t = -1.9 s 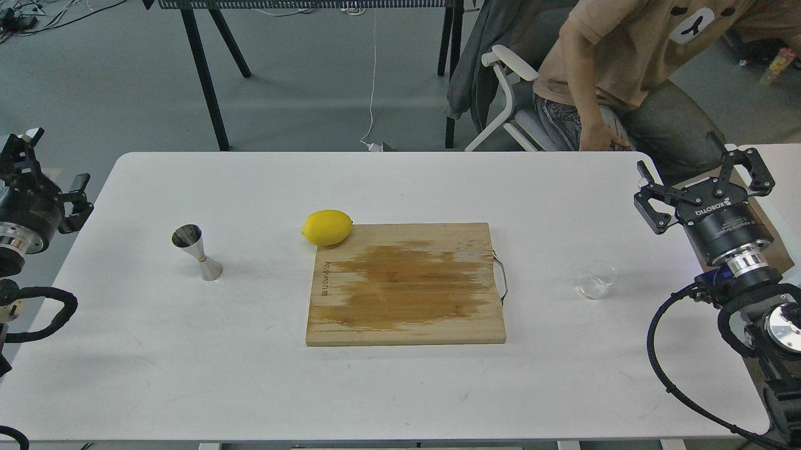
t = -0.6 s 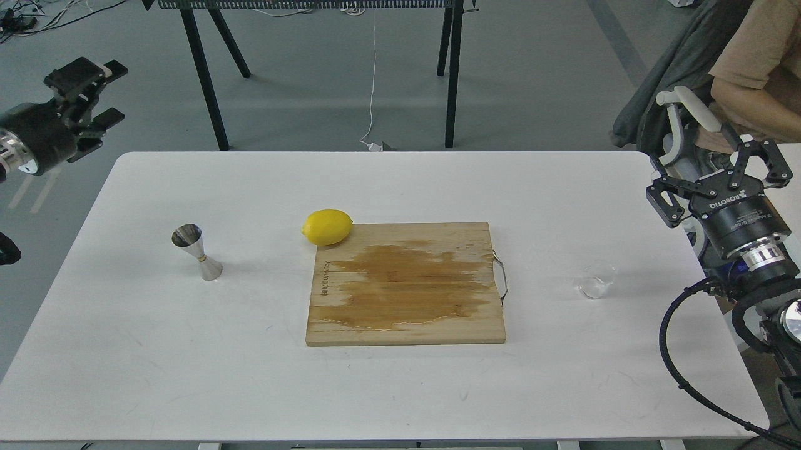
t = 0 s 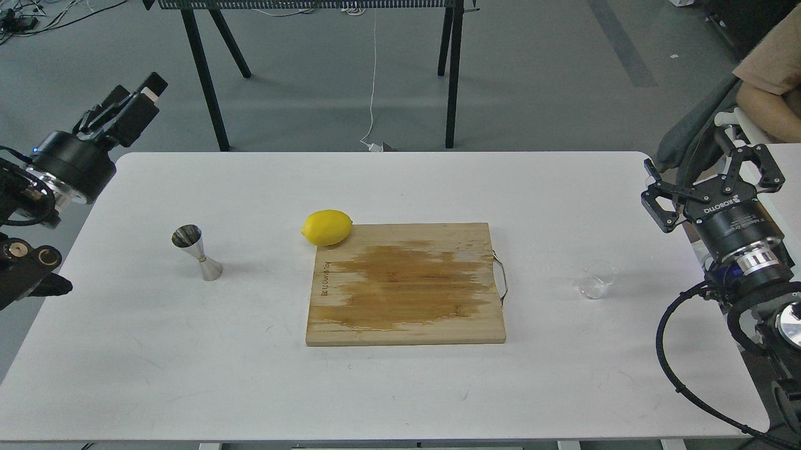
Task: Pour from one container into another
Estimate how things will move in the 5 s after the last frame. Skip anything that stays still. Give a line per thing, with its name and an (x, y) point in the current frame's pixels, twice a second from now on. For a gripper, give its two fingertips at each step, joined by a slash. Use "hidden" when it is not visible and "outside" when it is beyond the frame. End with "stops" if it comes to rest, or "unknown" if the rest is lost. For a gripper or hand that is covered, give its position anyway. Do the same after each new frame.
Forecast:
steel jigger: (196, 251) (196, 251) (196, 251) (196, 251) (196, 251) (196, 251) (196, 251) (196, 251) (196, 251) (196, 250) (198, 229)
robot's left gripper: (163, 86)/(128, 94) (194, 188)/(152, 178) (189, 241)/(147, 232) (191, 266)/(149, 260) (203, 265)/(162, 262) (223, 261)/(183, 258) (229, 251)/(190, 248) (230, 248)/(197, 246) (220, 248)/(197, 246) (215, 248)/(206, 248) (215, 224)/(209, 223)

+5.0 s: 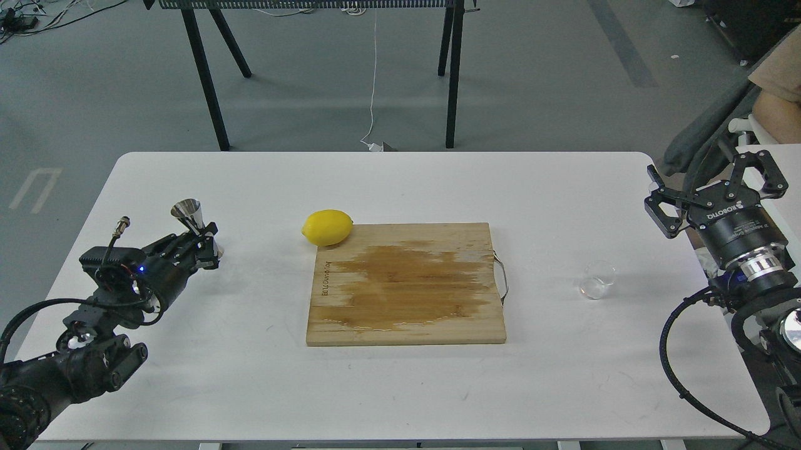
steel jigger: (198, 229) (303, 224) (407, 222) (411, 243) (392, 255) (392, 255) (395, 262) stops
robot's left gripper: (215, 221)/(209, 220) (302, 151)/(297, 149) (427, 223)/(422, 221) (430, 246)/(426, 243) (410, 257)/(404, 254) (413, 260)/(400, 253) (420, 276)/(393, 260) (427, 280)/(396, 261) (426, 283)/(395, 264) (410, 281)/(379, 262) (391, 284)/(361, 265)
robot's right gripper: (721, 137)/(655, 165) (722, 139)/(656, 166) (725, 141)/(660, 170) (729, 142)/(664, 171) (730, 142)/(665, 171) (730, 143)/(665, 171) (728, 144)/(663, 173) (728, 149)/(664, 177) stops

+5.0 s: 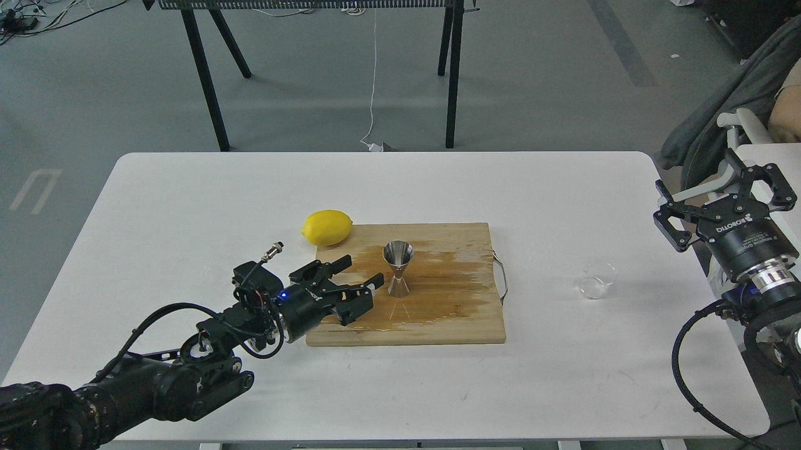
robot's left gripper: (382, 281)/(353, 262) (291, 228)/(265, 232) (167, 127)/(176, 167) (45, 94)/(91, 138) (69, 119)/(111, 160) (77, 135)/(117, 175) (80, 137)/(120, 177) (75, 142)/(115, 182) (74, 142)/(114, 182) stops
robot's right gripper: (728, 152)/(663, 179) (728, 149)/(663, 177) (715, 151)/(652, 179) (724, 152)/(659, 172) (737, 222)/(678, 223) (707, 276)/(653, 275) (664, 235)/(611, 244) (656, 262)/(605, 272) (639, 270)/(590, 280) (626, 274)/(578, 284) (621, 283)/(575, 294)

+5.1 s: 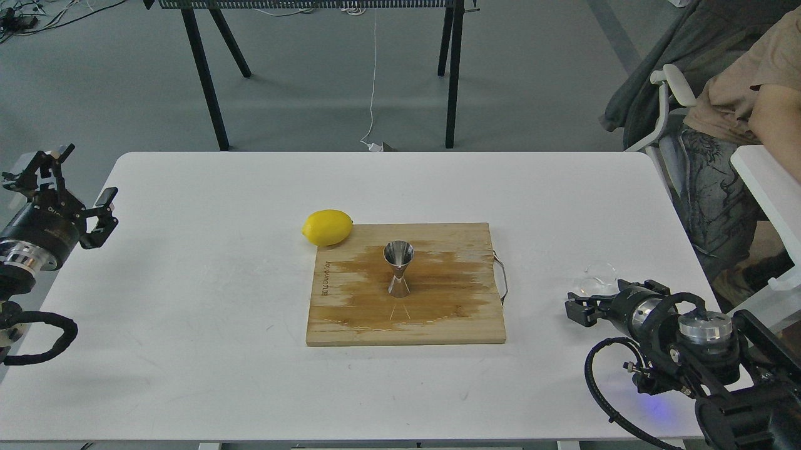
small clear glass cup: (596, 281) (596, 281) (596, 281) (596, 281) (596, 281) (596, 281) (596, 280) (597, 278) (597, 278) (597, 276) (583, 239)
robot's right gripper: (621, 284)/(575, 295) (621, 278)/(575, 290) (621, 276)/(576, 288) (624, 275)/(579, 286) (621, 274)/(584, 283) (616, 276)/(585, 283) (615, 276)/(586, 283) (613, 276)/(588, 283) (612, 277)/(589, 283) (610, 274)/(588, 280) (597, 235)/(574, 245)

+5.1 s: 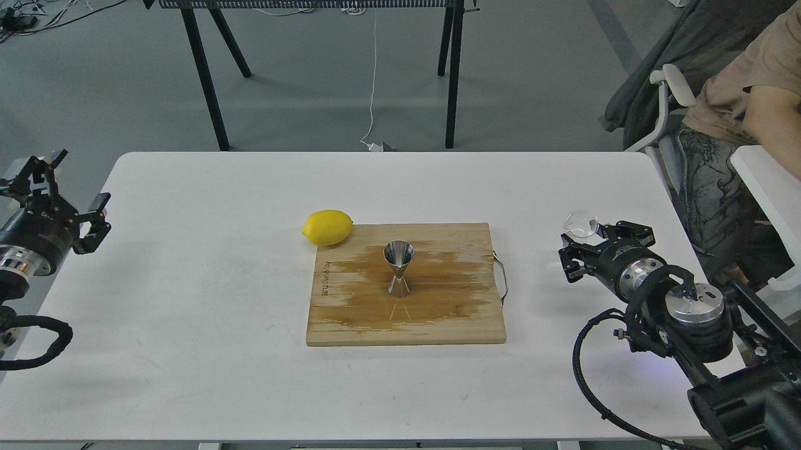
small clear glass cup: (579, 230) (525, 202) (464, 192) (428, 200) (414, 213) (404, 219) stops
robot's right gripper: (592, 222)/(569, 232) (523, 169)/(502, 187) (460, 167)/(445, 190) (434, 179)/(425, 203) (421, 193)/(417, 217) (406, 194)/(405, 217) (400, 198)/(402, 220) (401, 200)/(404, 221) (408, 199)/(412, 219) stops

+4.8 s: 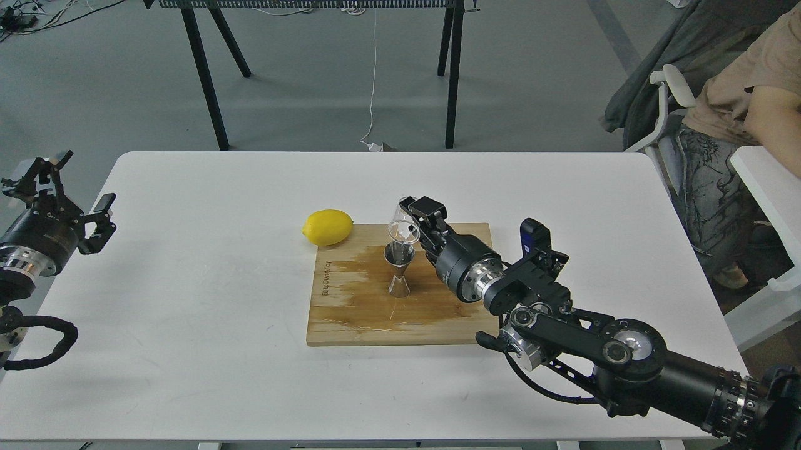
small clear glass cup: (405, 226) (401, 221) (394, 225) (391, 222) (390, 224) (397, 221) (411, 207) (465, 169) (583, 196) (611, 260) (603, 274)
robot's right gripper: (406, 202)/(412, 221) (400, 198)/(408, 217) (390, 206)/(400, 222) (388, 202)/(399, 218) (383, 209)/(396, 223) (392, 206)/(406, 219) (399, 198)/(412, 212) (471, 142)/(462, 166) (611, 199)/(586, 207) (623, 264)/(600, 267) (614, 277)/(588, 280)

